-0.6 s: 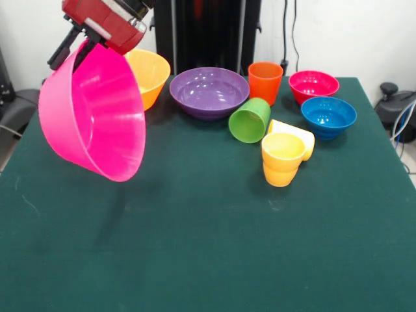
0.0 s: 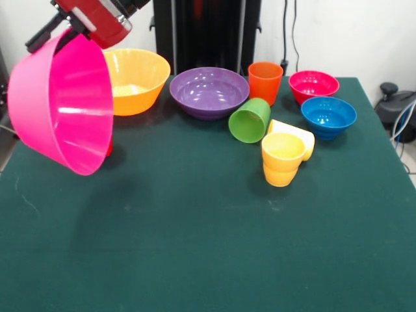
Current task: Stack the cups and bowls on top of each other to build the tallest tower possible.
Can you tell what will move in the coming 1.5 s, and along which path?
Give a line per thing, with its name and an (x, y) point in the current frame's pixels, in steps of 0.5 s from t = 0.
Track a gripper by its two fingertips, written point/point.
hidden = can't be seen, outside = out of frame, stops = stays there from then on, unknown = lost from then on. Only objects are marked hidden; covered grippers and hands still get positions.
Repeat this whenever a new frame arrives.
large pink bowl: (62, 102) (27, 72) (0, 18) (0, 0)
gripper: (46, 63)/(46, 63) (18, 35)/(18, 35) outside outside

